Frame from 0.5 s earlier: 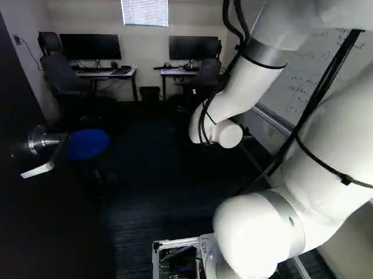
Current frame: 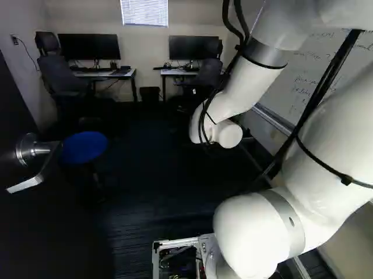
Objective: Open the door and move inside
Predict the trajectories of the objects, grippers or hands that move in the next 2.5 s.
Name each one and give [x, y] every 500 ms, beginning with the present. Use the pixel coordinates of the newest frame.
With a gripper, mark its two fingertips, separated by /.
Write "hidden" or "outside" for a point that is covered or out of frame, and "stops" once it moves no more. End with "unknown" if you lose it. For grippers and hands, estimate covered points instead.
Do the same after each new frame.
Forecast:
robot's right gripper: [180, 106]/[204, 103] [180, 106]/[204, 103] [180, 106]/[204, 104] [184, 111]/[208, 109] [190, 121]/[215, 119] [193, 126]/[218, 125]

